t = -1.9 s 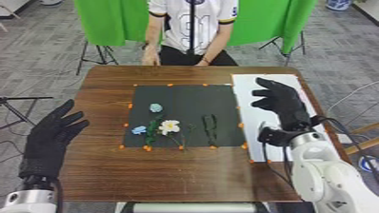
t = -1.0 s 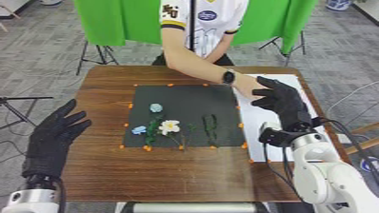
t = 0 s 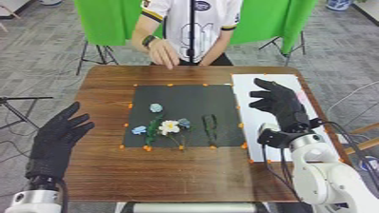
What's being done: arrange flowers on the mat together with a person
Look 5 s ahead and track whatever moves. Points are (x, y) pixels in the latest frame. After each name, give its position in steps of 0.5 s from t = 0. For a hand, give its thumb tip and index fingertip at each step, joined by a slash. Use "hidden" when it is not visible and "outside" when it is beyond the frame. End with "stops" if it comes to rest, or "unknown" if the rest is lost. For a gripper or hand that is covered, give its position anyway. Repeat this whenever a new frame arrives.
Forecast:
pink flower: (296, 98) (296, 98) hidden (296, 98) (296, 98) (296, 98) (297, 98) hidden (248, 67) (240, 77) (228, 94)
right robot hand: (250, 105)/(255, 80) (256, 104)/(261, 80) (278, 100)/(276, 80) (303, 99)/(290, 87) (307, 101)/(296, 92) (301, 102)/(294, 95) (294, 103)/(292, 98) (295, 101)/(291, 95) (268, 83)/(262, 77) (243, 80)/(236, 75) (231, 94)/(224, 89)
human hand on the left: (176, 60)/(177, 64) (155, 58)/(151, 63) (153, 67)/(149, 70) stops

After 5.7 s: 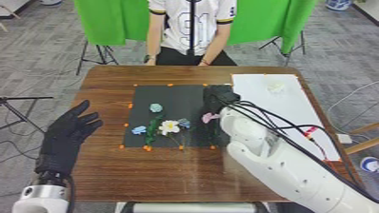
cream ruffled flower: (277, 88) hidden (277, 88) (277, 88) (277, 88) (258, 98) (229, 116) (228, 125) (228, 129) stops
left robot hand: (101, 122)/(88, 102) (98, 122)/(84, 102) (93, 123)/(77, 102) (91, 123)/(75, 102) (92, 122)/(75, 101) (92, 122)/(76, 101) (93, 122)/(78, 101) stops
right robot hand: (214, 115)/(206, 110) (227, 99)/(216, 82) (245, 102)/(245, 78) (251, 111)/(257, 88) (249, 113)/(256, 90) (249, 113)/(255, 90) stops
human hand on the left: (155, 67)/(150, 70) (155, 67)/(150, 70) (156, 66)/(151, 70) (205, 70)/(207, 71) (259, 81)/(269, 79) (250, 99)/(259, 97) (209, 94)/(216, 94) (178, 52)/(181, 58) (163, 42)/(163, 49) (159, 52)/(158, 58) (156, 63)/(152, 67)

